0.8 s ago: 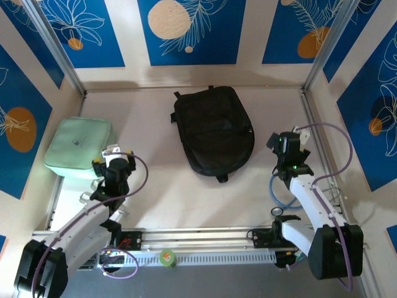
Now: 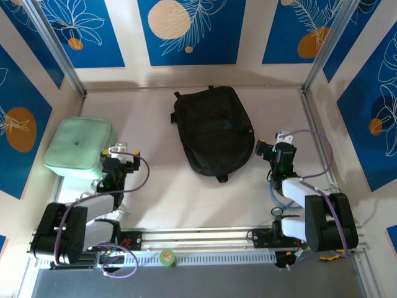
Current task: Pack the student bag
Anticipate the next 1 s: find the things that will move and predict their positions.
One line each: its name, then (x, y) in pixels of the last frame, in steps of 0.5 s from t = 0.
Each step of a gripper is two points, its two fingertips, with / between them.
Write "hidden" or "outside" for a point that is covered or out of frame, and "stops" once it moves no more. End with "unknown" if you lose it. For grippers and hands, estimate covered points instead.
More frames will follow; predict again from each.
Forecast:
left gripper: (105, 152)/(137, 152) (111, 145)/(143, 148) (109, 143)/(141, 143)
right gripper: (262, 140)/(293, 148) (256, 138)/(288, 143) (252, 137)/(285, 142)

